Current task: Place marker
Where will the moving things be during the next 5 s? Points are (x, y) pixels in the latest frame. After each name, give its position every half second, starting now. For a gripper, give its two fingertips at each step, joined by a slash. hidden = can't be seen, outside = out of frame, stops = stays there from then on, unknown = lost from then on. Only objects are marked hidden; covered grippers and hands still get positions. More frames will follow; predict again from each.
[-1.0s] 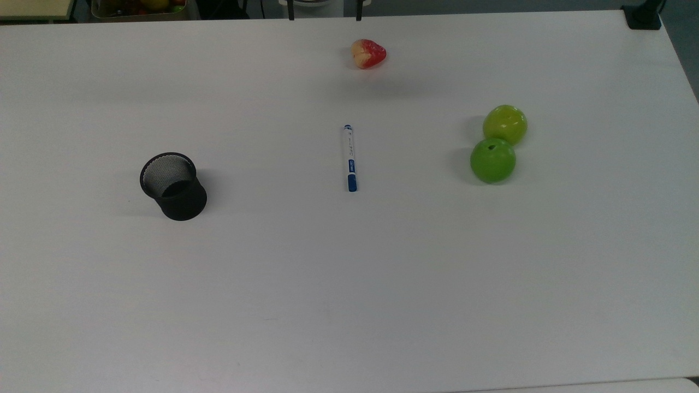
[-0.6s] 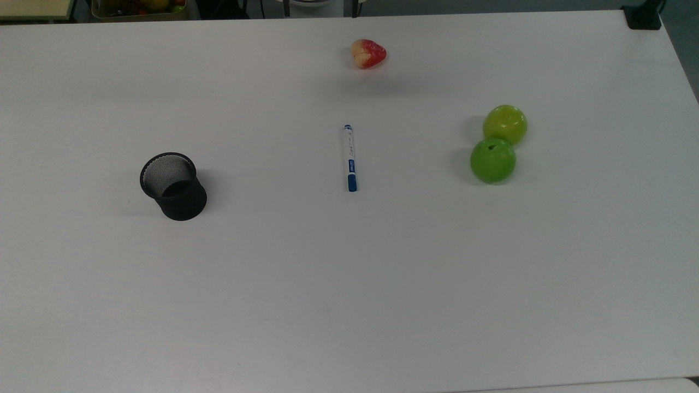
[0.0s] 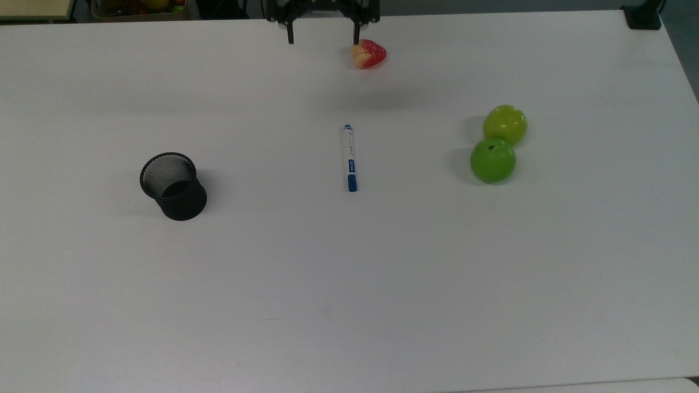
white marker with blue cap: (351, 158) (351, 158) (351, 158) (351, 158) (351, 158) (350, 158) (348, 159) (347, 145) (344, 101) (339, 67) (258, 78)
gripper: (293, 41)/(352, 41) (305, 98)/(359, 97) (326, 136)/(375, 133) (328, 157)/(374, 154) (332, 171)/(369, 169) (343, 174)/(357, 174) (344, 175)/(353, 174) (345, 173)/(354, 173) (339, 118)/(349, 118) (331, 84)/(341, 84) (251, 94)/(261, 95)

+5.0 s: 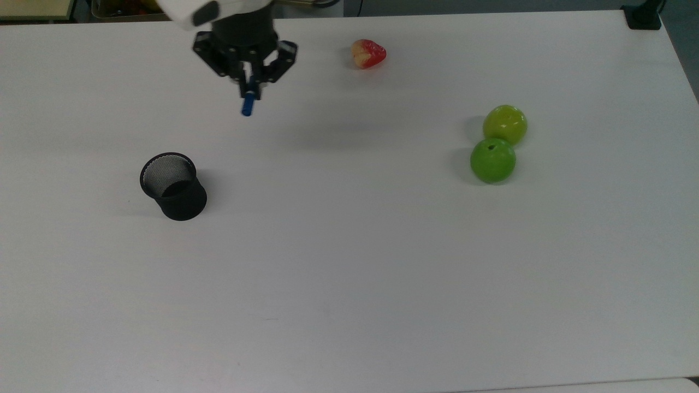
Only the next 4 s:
white marker with blue cap: (256, 79) (186, 111) (165, 142) (154, 173) (160, 182) (167, 187) stops
gripper: (248, 94)/(259, 95) (173, 128)/(184, 130) (149, 157)/(160, 160) (138, 189)/(148, 192) (145, 201)/(155, 204) (141, 199)/(162, 204) (124, 189)/(178, 202) (127, 187)/(185, 200) (193, 160)/(255, 167)

